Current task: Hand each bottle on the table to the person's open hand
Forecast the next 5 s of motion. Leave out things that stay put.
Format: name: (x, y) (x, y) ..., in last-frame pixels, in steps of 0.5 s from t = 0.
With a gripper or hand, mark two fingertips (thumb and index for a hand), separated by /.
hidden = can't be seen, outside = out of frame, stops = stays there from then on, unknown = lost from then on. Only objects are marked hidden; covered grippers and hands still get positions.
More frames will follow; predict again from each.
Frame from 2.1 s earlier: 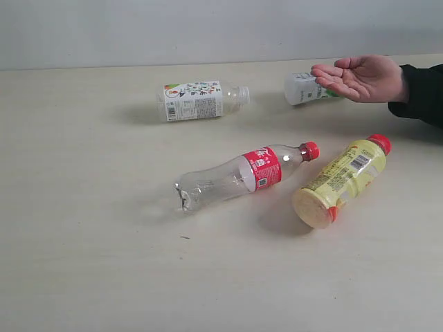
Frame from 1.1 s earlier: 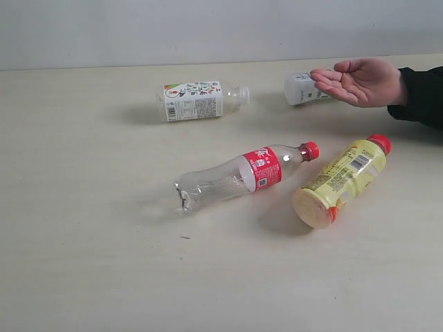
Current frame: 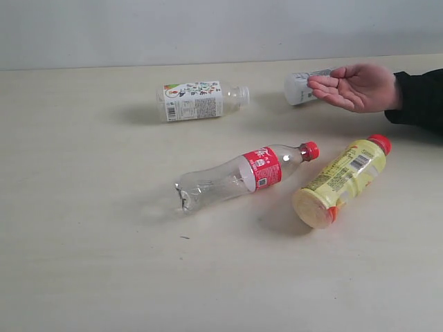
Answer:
clear cola bottle with red label: (244, 176) (244, 176) (244, 176) (244, 176) (244, 176) (244, 176) (244, 176) (243, 171) (249, 143) (298, 93) (350, 40)
robot's left gripper: outside outside outside (102, 152)/(102, 152) (202, 147)/(229, 185) (223, 157)/(247, 199) (226, 175)/(248, 216) (229, 186)/(241, 208) (226, 155)/(248, 173) (297, 113)/(332, 122) (358, 41)/(401, 37)

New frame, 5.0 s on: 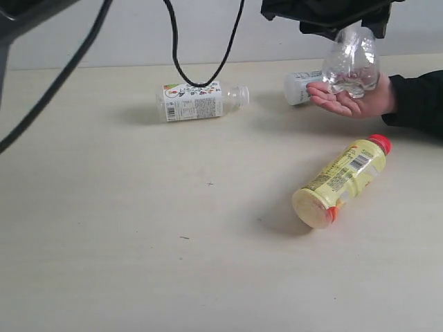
clear cola bottle with red label: (350, 40) (396, 41) (362, 44) (341, 62) (338, 69) (339, 78) (339, 81) (340, 82) (343, 83) (347, 84) (349, 85)
person's hand: (328, 80)/(307, 85) (328, 80)/(307, 85) (328, 80)/(307, 85) (328, 80)/(307, 85) (328, 80)/(307, 86) (328, 80)/(307, 86) (328, 80)/(307, 86) (329, 80)/(308, 86) (331, 78)/(312, 87) (333, 77)/(317, 88) (335, 76)/(320, 89)
robot's left gripper: (358, 41)/(401, 37) (407, 52)/outside (376, 57)/(410, 38) (352, 88)/(379, 73) (352, 101)/(377, 85) (361, 99)/(383, 79) (360, 108)/(380, 88) (361, 109)/(384, 85) (358, 116)/(392, 81) (356, 119)/(395, 79) (352, 122)/(391, 83)

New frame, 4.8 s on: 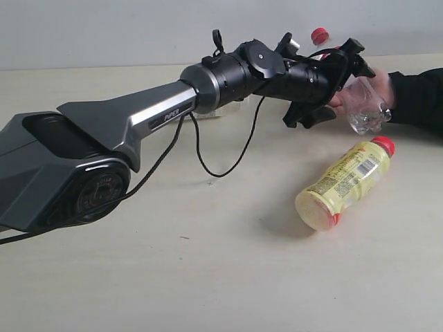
person's hand: (335, 76)/(320, 89) outside outside outside outside (381, 35)/(372, 28) (349, 63)/(334, 61) (325, 84)/(305, 86) stops
robot's left gripper: (352, 120)/(390, 81) (353, 113)/(396, 76) (365, 91)/(405, 66) (361, 101)/(362, 101) (382, 113)/(382, 114) (322, 159)/(323, 159) (272, 136)/(273, 136) (324, 142)/(341, 156) (335, 148)/(378, 192) (340, 158)/(386, 204) (333, 174)/(376, 220)

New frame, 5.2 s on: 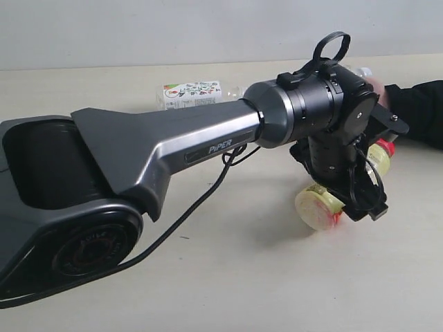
yellow bottle with red cap: (345, 184) (346, 184) (357, 154) (375, 84) (360, 37) (346, 43) (342, 68) (340, 78) (340, 78) (343, 83) (347, 90)
robot's left gripper: (330, 181)/(371, 226) (333, 194)/(359, 224) (339, 178)/(369, 207) (371, 99)/(420, 115) (348, 54)/(396, 45) (357, 77)/(398, 60) (354, 99)/(390, 81) (352, 109)/(386, 91) (354, 110)/(388, 91) (351, 122)/(383, 103) (355, 123)/(393, 102)

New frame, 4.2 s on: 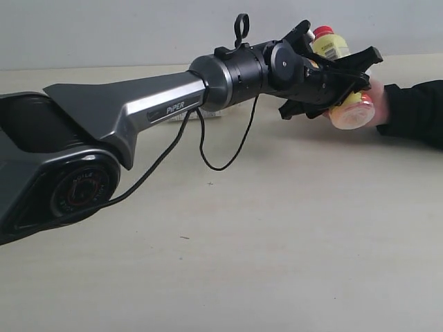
yellow bottle with red cap: (341, 78) (344, 86) (348, 93) (351, 99) (352, 100) (369, 90) hidden hidden hidden hidden hidden
person's hand: (327, 84)/(307, 88) (328, 83)/(308, 90) (330, 83)/(310, 92) (331, 83)/(312, 94) (332, 83)/(316, 95) (352, 73)/(336, 89) outside outside (322, 85)/(300, 86) (339, 82)/(320, 83) (337, 85)/(319, 86)
robot's left gripper: (354, 110)/(388, 91) (351, 122)/(383, 104) (354, 124)/(397, 100) (352, 125)/(401, 97) (342, 131)/(400, 105) (353, 133)/(382, 130) (261, 172)/(262, 173) (131, 217)/(132, 218) (112, 238)/(113, 238) stops

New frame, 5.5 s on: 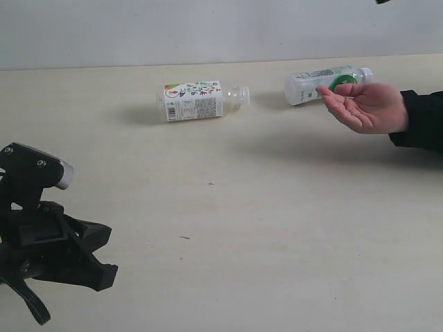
white bottle with green label: (327, 85) (327, 85) (327, 85) (327, 85) (327, 85) (327, 85) (328, 85) (335, 71) (369, 29) (347, 29) (353, 54)
person's hand: (336, 89)/(318, 89) (335, 90)/(317, 89) (335, 91)/(318, 90) (335, 91)/(318, 90) (334, 94)/(317, 94) (333, 99)/(313, 101) (332, 101)/(311, 104) stops
robot's right gripper: outside (351, 5)/(351, 5) (326, 39)/(326, 39) (322, 75)/(318, 35) (319, 80)/(313, 43) (316, 104)/(308, 70) (310, 105)/(304, 79) (315, 90)/(313, 62) (336, 44)/(347, 13) (311, 21)/(345, 2) (303, 32)/(340, 21)

